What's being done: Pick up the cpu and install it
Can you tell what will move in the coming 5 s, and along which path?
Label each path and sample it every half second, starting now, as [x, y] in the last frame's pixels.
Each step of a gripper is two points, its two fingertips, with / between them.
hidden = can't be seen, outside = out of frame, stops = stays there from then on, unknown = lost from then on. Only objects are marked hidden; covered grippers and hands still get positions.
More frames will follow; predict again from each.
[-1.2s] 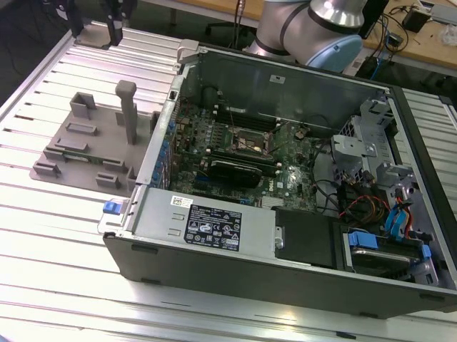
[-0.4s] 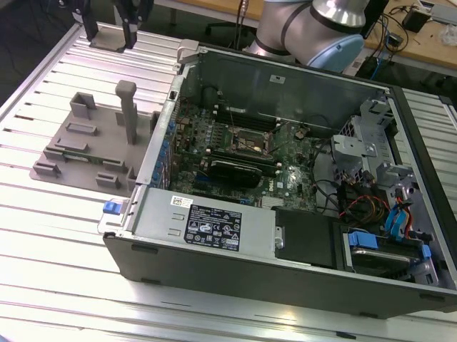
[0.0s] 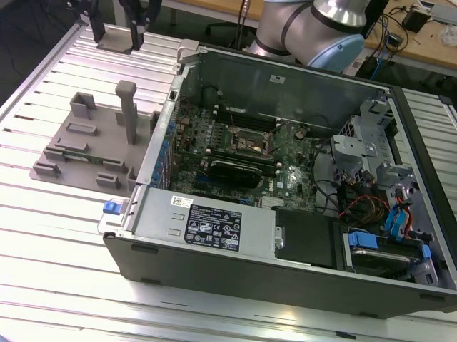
square silver CPU chip: [116, 41] [129, 43] [141, 45] [150, 47] [158, 48] [166, 50] [175, 52] [187, 55] [204, 57] [219, 61] [231, 64]
black two-finger gripper: [99, 39]/[136, 48] [112, 42]/[150, 51] [123, 45]/[161, 53] [133, 46]/[169, 55] [141, 48]/[177, 56] [148, 50]/[185, 58] [157, 52]/[194, 59] [169, 54]/[205, 62] [185, 58]/[222, 66] [200, 61]/[236, 69] [212, 64]/[247, 72]

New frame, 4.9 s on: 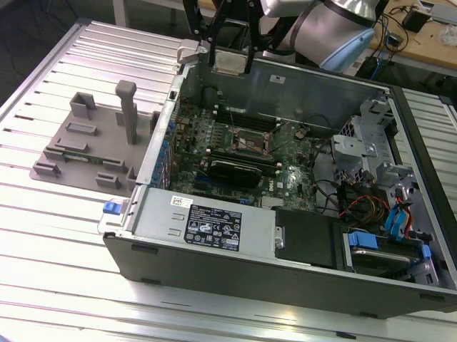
square silver CPU chip: [231, 63] [233, 65] [235, 69] [236, 77] [240, 85] [253, 95] [260, 101] [263, 106] [261, 110] [258, 112] [256, 113]
black two-finger gripper: [211, 63]/[247, 71] [214, 65]/[249, 73] [217, 69]/[251, 77] [219, 77]/[253, 85] [222, 85]/[256, 93] [237, 95]/[269, 103] [244, 101]/[275, 109] [247, 105]/[278, 113] [246, 109]/[275, 116] [244, 111]/[272, 118] [242, 113]/[270, 119]

